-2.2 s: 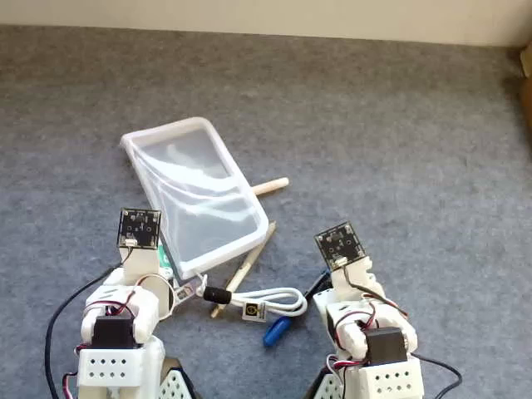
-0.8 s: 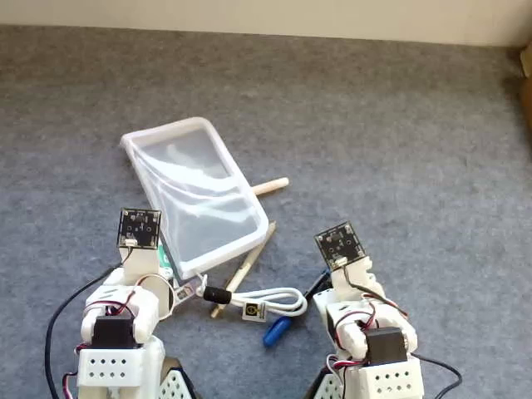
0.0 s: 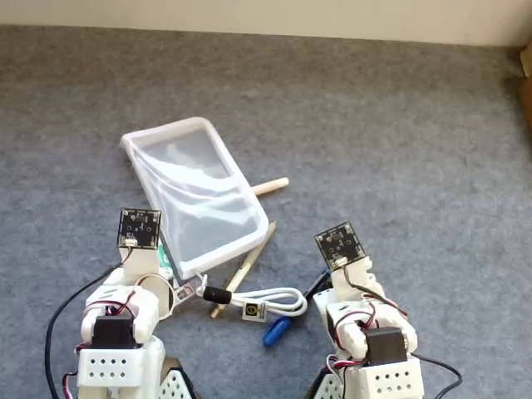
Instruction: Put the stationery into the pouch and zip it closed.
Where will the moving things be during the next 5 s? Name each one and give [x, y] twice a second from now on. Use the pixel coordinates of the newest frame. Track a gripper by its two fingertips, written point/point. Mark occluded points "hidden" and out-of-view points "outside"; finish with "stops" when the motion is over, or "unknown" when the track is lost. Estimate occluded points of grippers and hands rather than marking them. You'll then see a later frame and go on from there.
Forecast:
right gripper: [326, 284]/[332, 281] [326, 284]/[332, 281] [340, 275]/[347, 272] [322, 274]/[328, 271] [275, 283]/[281, 279] [228, 292]/[234, 286] [210, 297]/[218, 287] [211, 299]/[223, 282] [210, 300]/[227, 279] [209, 301]/[229, 277] [212, 303]/[232, 279]

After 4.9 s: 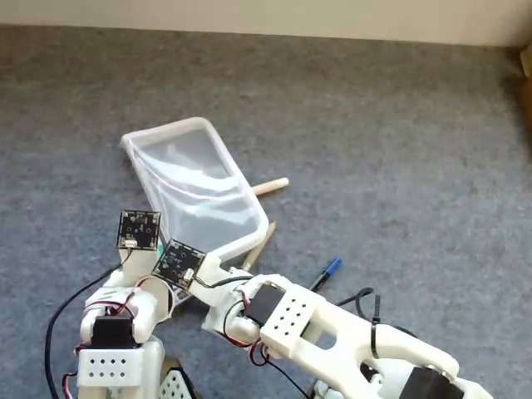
translucent white zipper pouch: [195, 196] [195, 196] [195, 196] [195, 196] [196, 196] [197, 194] [199, 191] [200, 188] [201, 184] [201, 180] [200, 178]
cream ballpoint pen: [244, 269] [244, 269] [244, 269] [244, 269] [245, 273] [246, 276] stops
left gripper: [142, 283]/[150, 283] [114, 287]/[123, 286] [110, 283]/[125, 280] [110, 283]/[125, 280] [109, 283]/[125, 280] [113, 280]/[138, 277] [120, 275]/[159, 272] [127, 270]/[181, 266] [130, 265]/[192, 260] [130, 261]/[196, 252] [127, 259]/[198, 247]
right gripper: [212, 303]/[233, 279] [211, 303]/[232, 279] [213, 304]/[234, 280] [220, 306]/[235, 286] [223, 302]/[233, 291] [223, 295]/[230, 287] [219, 284]/[227, 277] [214, 274]/[223, 267] [213, 268]/[222, 262] stops

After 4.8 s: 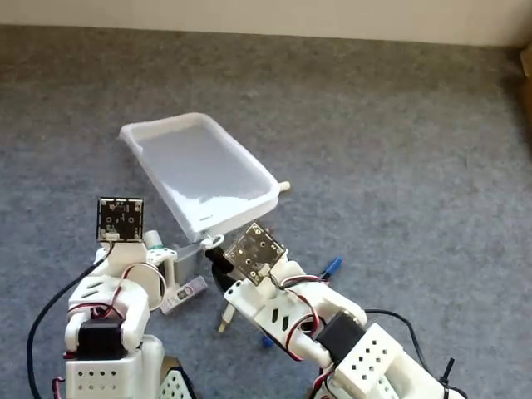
translucent white zipper pouch: [200, 177] [199, 178] [196, 177] [191, 174] [194, 180] [188, 177] [190, 177] [198, 177] [204, 178] [205, 183] [200, 189]
left gripper: [130, 259]/[198, 248] [123, 259]/[198, 245] [122, 259]/[191, 243] [124, 259]/[160, 254] [125, 259]/[133, 258] [121, 258]/[128, 256] [121, 258]/[128, 256] [121, 257]/[129, 255] [126, 253]/[133, 251] stops
right gripper: [214, 266]/[224, 259] [214, 271]/[224, 264] [213, 274]/[223, 266] [217, 270]/[227, 263] [234, 253]/[244, 245] [253, 240]/[263, 234] [263, 241]/[274, 234] [271, 241]/[283, 234] [271, 244]/[283, 236] [267, 244]/[284, 233] [277, 231]/[303, 218]

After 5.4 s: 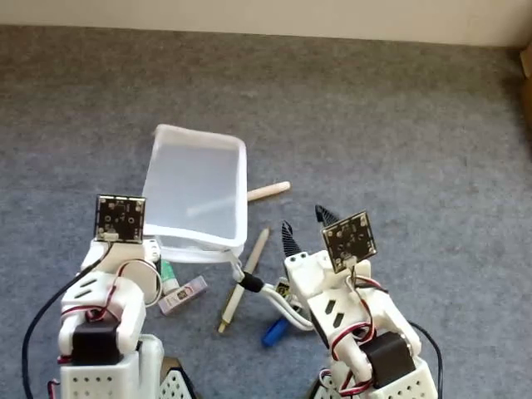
translucent white zipper pouch: [195, 195] [181, 179] [167, 163] [159, 139] [167, 129] [170, 146] [170, 156] [170, 163] stops
left gripper: [125, 252]/[132, 251] [112, 218]/[119, 217] [100, 185]/[106, 183] [92, 144]/[98, 143] [102, 134]/[108, 132] [109, 149]/[115, 148] [111, 160]/[117, 158] [111, 169]/[117, 167] stops
right gripper: [285, 221]/[318, 205] [288, 220]/[320, 205] [290, 219]/[323, 204] [293, 219]/[325, 204] [294, 229]/[324, 216] [302, 244]/[332, 235] [309, 250]/[340, 248] [317, 254]/[348, 258] [315, 261]/[345, 267] [313, 269]/[341, 277] [317, 279]/[337, 286]

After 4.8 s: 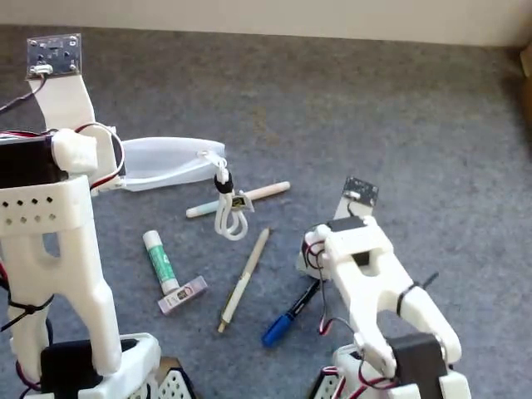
blue and black marker: [302, 303] [310, 304] [306, 290] [309, 279] [312, 268] [315, 258] [311, 240] [306, 221] [300, 201] [292, 181] [286, 162]
right gripper: [313, 278]/[339, 286] [322, 280]/[333, 285] [316, 263]/[327, 266] [319, 249]/[331, 252] [321, 234]/[334, 239] [324, 220]/[338, 225] [316, 205]/[332, 207] [310, 189]/[327, 190] [305, 173]/[323, 173] [298, 158]/[316, 155] [295, 146]/[309, 138]

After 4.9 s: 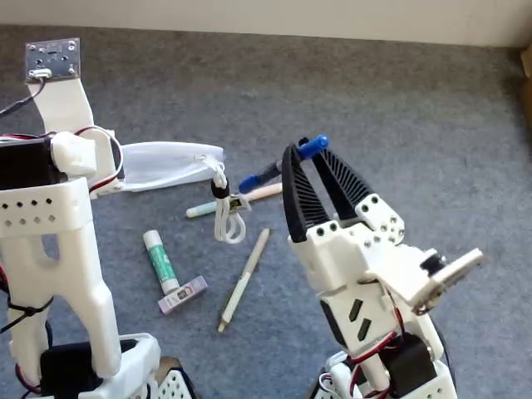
blue and black marker: [283, 165] [297, 152] [248, 141] [221, 135] [194, 129] [181, 141] [172, 175] [167, 178] [158, 180] stops
right gripper: [291, 147]/[305, 140] [310, 143]/[324, 133] [257, 127]/[274, 115] [223, 117]/[243, 108] [190, 108]/[212, 101] [174, 122]/[196, 115] [162, 174]/[172, 163] [162, 172]/[194, 136] [223, 143]/[263, 116] [258, 121]/[296, 117] [253, 141]/[291, 138]

